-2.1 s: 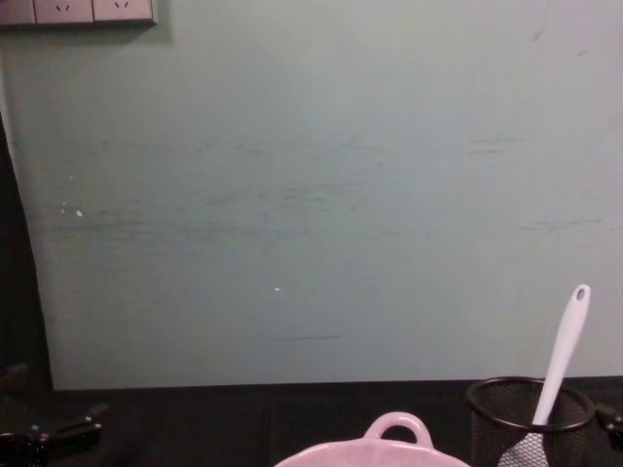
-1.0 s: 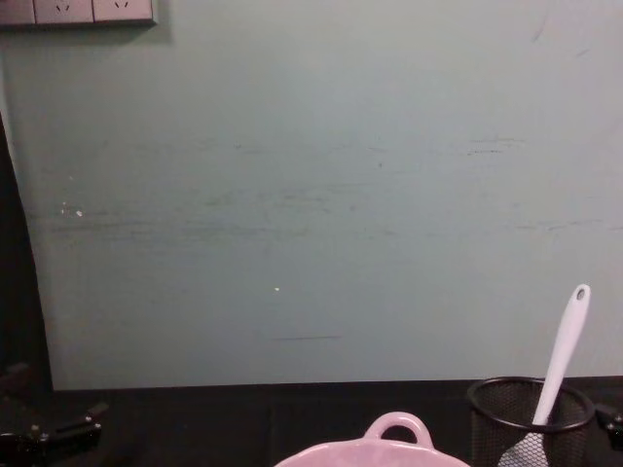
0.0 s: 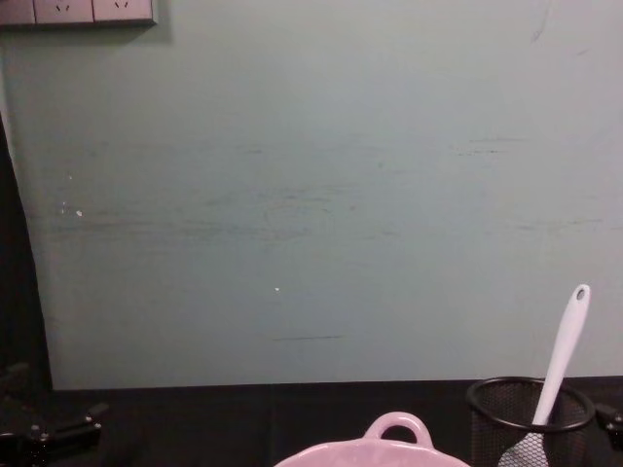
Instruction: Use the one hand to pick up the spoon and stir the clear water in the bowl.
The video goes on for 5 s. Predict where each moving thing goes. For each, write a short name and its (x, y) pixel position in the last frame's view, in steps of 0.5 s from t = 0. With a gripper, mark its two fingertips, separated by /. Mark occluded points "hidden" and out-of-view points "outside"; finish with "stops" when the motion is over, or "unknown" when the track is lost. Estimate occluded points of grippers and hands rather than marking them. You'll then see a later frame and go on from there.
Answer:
white spatula: (542, 411) (542, 411) (542, 411) (542, 411) (542, 411) (544, 405) (545, 399) (539, 351) (531, 277) (532, 220) (531, 224)
robot's right gripper: (606, 414)/outside outside outside (564, 326)/(619, 351) (539, 294)/(574, 343) (536, 293)/(559, 323) (550, 313)/(559, 318) (542, 268)/(549, 270) (525, 170)/(532, 169) (521, 127)/(529, 126) (521, 131)/(529, 130)

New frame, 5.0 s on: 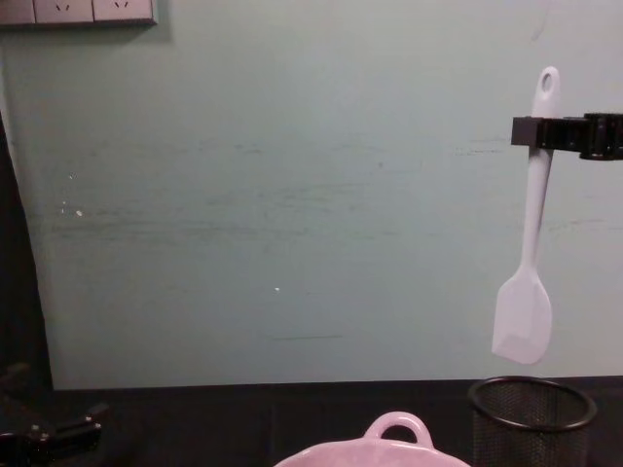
white spatula: (531, 224) (444, 296) (357, 368) (378, 374) (398, 379) (419, 385) (367, 409) (334, 411) (393, 392) (383, 411) (316, 420)
robot's right gripper: (521, 131)/(529, 130) (425, 150)/(434, 148) (333, 269)/(343, 264) (312, 315)/(322, 309) (352, 295)/(361, 291) (399, 290)/(408, 286) (330, 317)/(340, 312) (303, 318)/(313, 313) (386, 296)/(395, 292) (361, 320)/(371, 315) (297, 321)/(307, 316)

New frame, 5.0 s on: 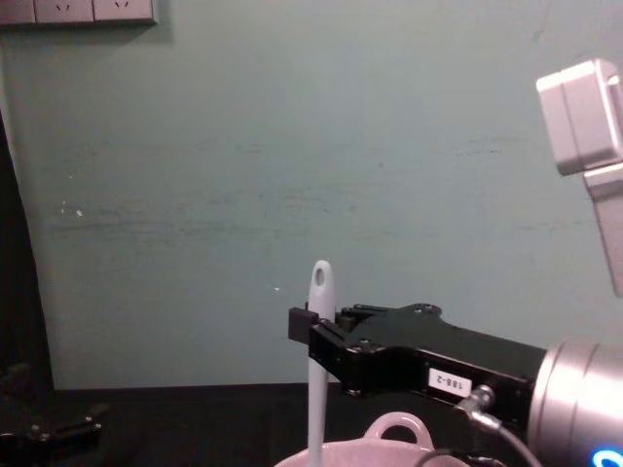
white spatula: (316, 420) (372, 402) (404, 397) (342, 435) (311, 426) (354, 409) (390, 405) (319, 421) (326, 401) (396, 391) (366, 409)
robot's right gripper: (297, 321)/(307, 316) (352, 310)/(362, 306) (397, 297)/(407, 293) (304, 346)/(315, 339) (278, 331)/(288, 326) (363, 301)/(373, 297) (364, 311)/(374, 306) (283, 326)/(294, 320) (304, 304)/(314, 300) (384, 295)/(393, 291) (352, 315)/(362, 310)

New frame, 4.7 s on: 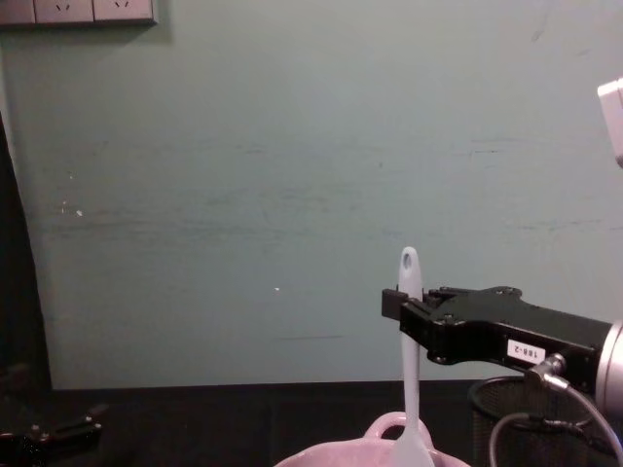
white spatula: (411, 394) (336, 419) (299, 411) (353, 401) (407, 391) (384, 394) (360, 398) (369, 397) (361, 407) (330, 392) (362, 295)
robot's right gripper: (389, 300)/(398, 296) (309, 322)/(319, 316) (272, 312)/(283, 306) (339, 302)/(349, 298) (383, 299)/(392, 294) (310, 322)/(320, 316) (269, 316)/(280, 311) (350, 299)/(360, 295) (344, 311)/(354, 306) (290, 307)/(301, 302) (346, 183)/(356, 180)

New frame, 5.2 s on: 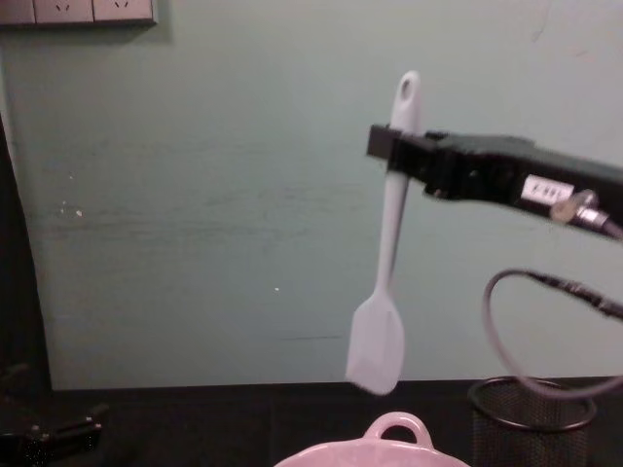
white spatula: (388, 241) (433, 197) (506, 196) (526, 263) (541, 326) (538, 369) (538, 389) (540, 398) (542, 407) stops
robot's right gripper: (379, 138)/(389, 136) (418, 96)/(427, 95) (492, 100)/(500, 100) (533, 180)/(540, 181) (535, 229)/(542, 230) (536, 278)/(542, 280) (540, 294)/(546, 297) (537, 305)/(547, 310) (548, 326)/(582, 339) (570, 337)/outside outside

